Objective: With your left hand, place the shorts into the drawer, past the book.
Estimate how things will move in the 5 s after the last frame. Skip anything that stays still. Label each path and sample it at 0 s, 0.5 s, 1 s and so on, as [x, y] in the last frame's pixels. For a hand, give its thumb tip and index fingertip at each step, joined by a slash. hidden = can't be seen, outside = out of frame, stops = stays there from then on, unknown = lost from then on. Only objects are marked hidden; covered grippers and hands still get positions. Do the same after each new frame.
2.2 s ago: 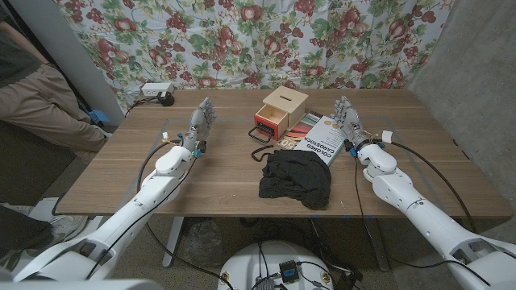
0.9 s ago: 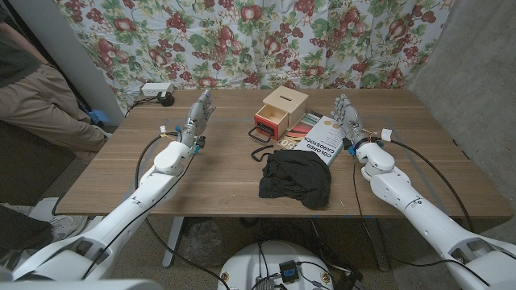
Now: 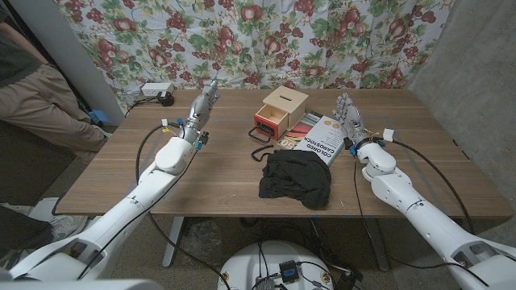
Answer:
left robot hand: [218, 96]/[215, 80] [222, 90]/[219, 74] [226, 80]/[223, 68] [233, 75]/[229, 63] [242, 76]/[239, 58] [251, 78]/[248, 57] [261, 82]/[259, 56] [272, 87]/[273, 58] [284, 95]/[286, 65] [293, 104]/[298, 72] [297, 114]/[307, 81]
right robot hand: [333, 111]/[339, 97] [334, 111]/[339, 97] [334, 111]/[340, 96] [336, 110]/[341, 96] [337, 110]/[343, 96] [338, 110]/[343, 96] [338, 108]/[344, 95] [339, 107]/[345, 94] stops

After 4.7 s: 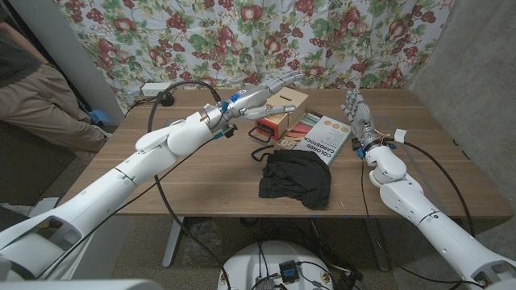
left robot hand: [295, 108]/[303, 76] [299, 120]/[310, 86] [301, 132]/[313, 98] [303, 143]/[316, 111] [302, 155]/[317, 126] [302, 165]/[317, 137] [302, 174]/[318, 146] [301, 180]/[318, 152] [299, 183]/[317, 157] [297, 187]/[316, 161] [296, 191]/[315, 165]

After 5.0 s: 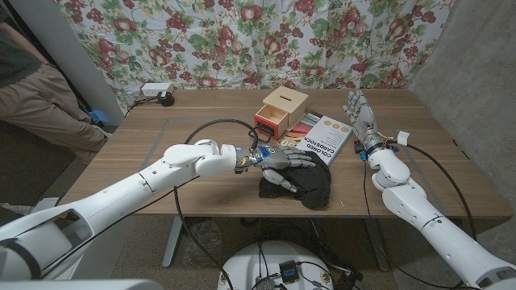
black shorts: [296, 177] [296, 178] [295, 180] [292, 178] [290, 174] [291, 168] [292, 159] [292, 150] [289, 143] [287, 136] [285, 130]
left robot hand: [296, 191]/[315, 165] [293, 193]/[315, 168] [289, 183]/[314, 171] [286, 174]/[305, 166] [284, 166]/[299, 160] [285, 160]/[301, 153] [285, 151]/[301, 146] [283, 142]/[301, 135] [281, 136]/[299, 128] [278, 130]/[298, 121] [276, 122]/[295, 113]

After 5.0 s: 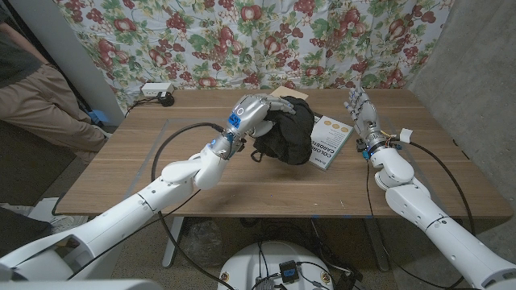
black shorts: [285, 130] [280, 123] [276, 116] [272, 109] [268, 103] [266, 99] [265, 96] [266, 92] stops
left robot hand: [276, 122]/[295, 113] [272, 114]/[290, 105] [268, 107]/[284, 98] [264, 99]/[279, 90] [262, 92]/[276, 83] [262, 86]/[274, 76] [263, 80]/[273, 71] [264, 75]/[274, 66] stops

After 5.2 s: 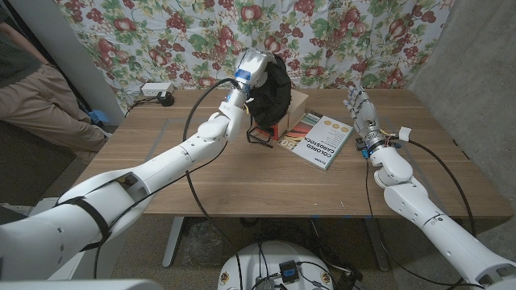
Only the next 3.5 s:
black shorts: [269, 91] [270, 96] [272, 99] [273, 102] [274, 104] [274, 106] stops
left robot hand: [268, 73]/[277, 64] [269, 79]/[278, 70] [270, 83]/[280, 74] [272, 87]/[285, 70] [276, 88]/[290, 59] [280, 84]/[290, 51] [283, 79]/[288, 45] [282, 76]/[287, 40]

